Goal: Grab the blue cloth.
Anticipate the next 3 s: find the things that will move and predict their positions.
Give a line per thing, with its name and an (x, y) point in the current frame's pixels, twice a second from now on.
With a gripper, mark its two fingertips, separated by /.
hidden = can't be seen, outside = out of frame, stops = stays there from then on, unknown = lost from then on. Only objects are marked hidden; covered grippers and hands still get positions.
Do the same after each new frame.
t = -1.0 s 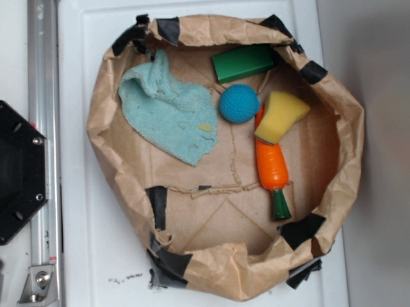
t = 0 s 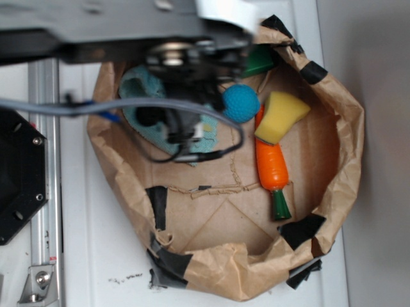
light blue cloth: (169, 112) (169, 112) (169, 112) (170, 111) (171, 110) (172, 109) (179, 117)
black robot gripper: (168, 99)/(204, 102) (155, 102)/(186, 115) (150, 90)/(182, 106) (154, 90)/(179, 103) (158, 90)/(177, 100) (162, 91)/(174, 97) (170, 100)/(181, 106)

